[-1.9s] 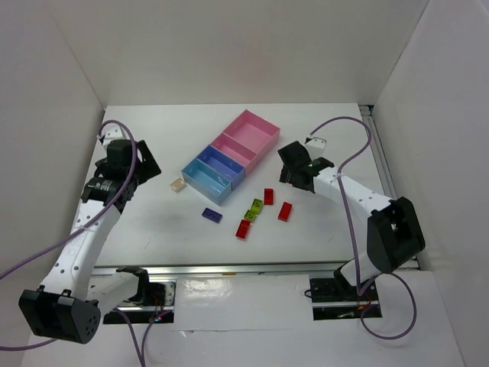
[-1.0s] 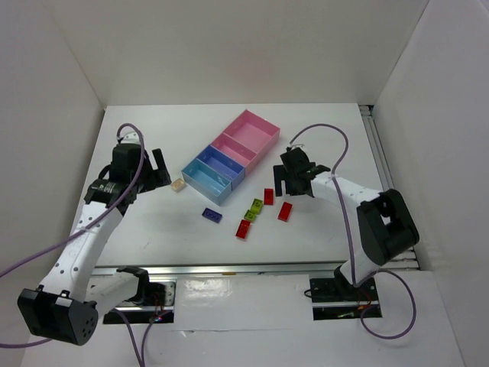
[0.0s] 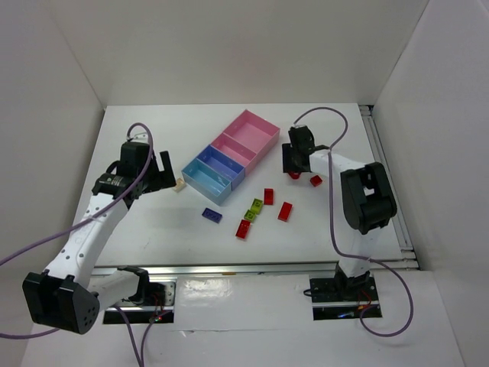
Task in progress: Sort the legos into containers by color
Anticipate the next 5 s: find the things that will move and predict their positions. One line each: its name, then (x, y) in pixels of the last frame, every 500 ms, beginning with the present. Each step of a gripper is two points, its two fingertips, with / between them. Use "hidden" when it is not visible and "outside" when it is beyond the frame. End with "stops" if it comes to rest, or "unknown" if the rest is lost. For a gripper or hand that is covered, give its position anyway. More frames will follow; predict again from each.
curved red brick: (293, 174) (275, 135) (259, 129) (253, 134) stops
small red brick: (316, 180) (316, 180) (316, 180) (316, 180) (315, 180) (311, 178) hidden (251, 143) stops
robot's left gripper: (147, 184)/(173, 179) (149, 187)/(174, 182) (147, 189)/(173, 184) (147, 189)/(172, 183) (147, 189)/(172, 183) (148, 190)/(173, 183) (151, 190)/(176, 184) (145, 192)/(171, 186) stops
robot's right gripper: (287, 169)/(300, 169) (272, 123)/(286, 124) (258, 124)/(278, 124) (313, 172)/(335, 182) (311, 182)/(330, 192) (312, 177)/(323, 183) (283, 144)/(294, 148) (257, 122)/(277, 127) (282, 194)/(304, 200) (277, 213)/(297, 217) (275, 182)/(284, 183)

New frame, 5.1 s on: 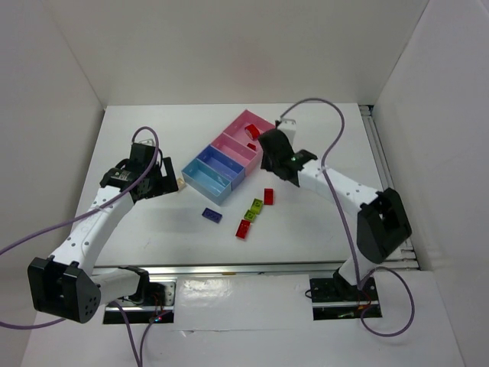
long red brick: (268, 196) (268, 196) (268, 196) (268, 196) (267, 183) (256, 142) (260, 136) stops
long red brick: (243, 229) (243, 229) (243, 229) (243, 229) (243, 229) (243, 229) (243, 229) (243, 229) (243, 229) hidden (250, 131)
robot's right gripper: (268, 162)/(277, 163) (259, 135)/(277, 138) (270, 198)/(292, 200) (261, 194)/(277, 195) (270, 187)/(278, 187) (251, 125)/(269, 128) (258, 173)/(278, 175) (237, 227)/(258, 227) (238, 228)/(246, 228) (252, 171)/(261, 172) (249, 122)/(266, 124)

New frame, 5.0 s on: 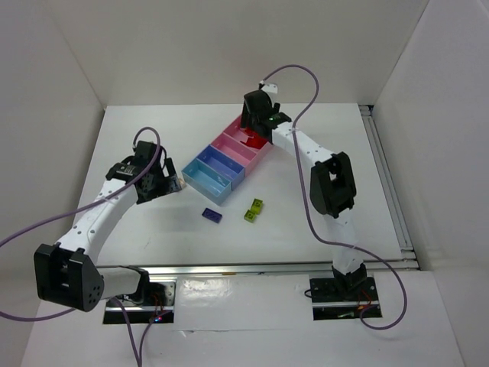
lime green brick: (257, 206) (257, 206) (257, 206) hidden hidden hidden hidden (240, 158) (240, 158) (240, 158) hidden
robot's left gripper: (151, 198)/(176, 190) (152, 198)/(177, 189) (154, 196)/(178, 187) (154, 196)/(179, 187) (155, 195)/(179, 187) (156, 196)/(180, 187) (156, 195)/(180, 187) (155, 193)/(179, 185) (155, 192)/(179, 184) (155, 192)/(179, 184) (153, 188)/(178, 180)
robot's right gripper: (248, 121)/(266, 124) (262, 164)/(281, 166) (249, 206)/(271, 207) (253, 204)/(261, 204) (252, 165)/(261, 165) (247, 147)/(256, 148) (238, 143)/(256, 145) (248, 191)/(267, 192) (241, 213)/(260, 213) (242, 211)/(254, 211) (229, 162)/(241, 162)

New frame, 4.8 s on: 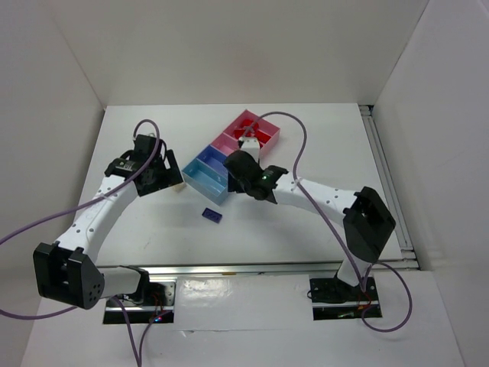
dark blue brick: (212, 216) (212, 216) (212, 216) (212, 216) hidden hidden hidden hidden hidden hidden (225, 173)
robot's left gripper: (154, 189)/(179, 181) (153, 189)/(177, 181) (153, 191)/(177, 182) (141, 190)/(165, 178) (140, 190)/(164, 179) (139, 190)/(163, 179) (139, 191)/(163, 179) (158, 197)/(178, 183) (165, 197)/(183, 182) (161, 192)/(179, 177) (156, 182)/(175, 169)
robot's right gripper: (233, 182)/(245, 182) (232, 147)/(244, 148) (229, 149)/(245, 150) (221, 225)/(237, 214) (212, 229)/(227, 215) (210, 221)/(217, 213) (210, 212)/(216, 205) (218, 164)/(226, 160) (220, 167)/(235, 159) (224, 161)/(242, 153) (229, 166)/(247, 159)

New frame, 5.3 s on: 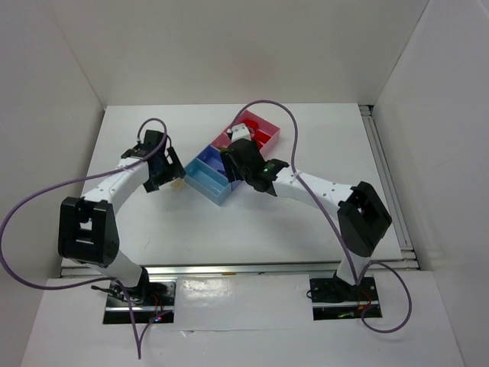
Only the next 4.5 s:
lime green brick: (222, 150) (224, 149) (231, 143) (231, 143) (231, 143) (231, 143) (231, 143) (231, 143) (231, 143) hidden
dark blue brick: (225, 173) (227, 172) (236, 167) stops
tan brick: (178, 185) (178, 185) (176, 184) (177, 184) (177, 185) (178, 182) (185, 160) (216, 171) stops
pink and blue compartment tray: (231, 157) (233, 156) (241, 150) stops
robot's left gripper: (158, 188)/(180, 177) (166, 198)/(189, 190) (176, 185)/(199, 182) (166, 189)/(188, 182) (172, 193)/(191, 183) (171, 189)/(182, 183) (177, 162)/(191, 156) (208, 172)/(222, 170) (207, 171)/(229, 167) (193, 144)/(219, 138)
robot's right gripper: (231, 169)/(249, 163) (235, 170)/(253, 164) (248, 161)/(267, 158) (247, 162)/(266, 158) (246, 163)/(265, 158) (246, 163)/(265, 159) (255, 161)/(275, 159) (286, 152)/(307, 155) (288, 152)/(312, 156) (319, 167)/(342, 180)

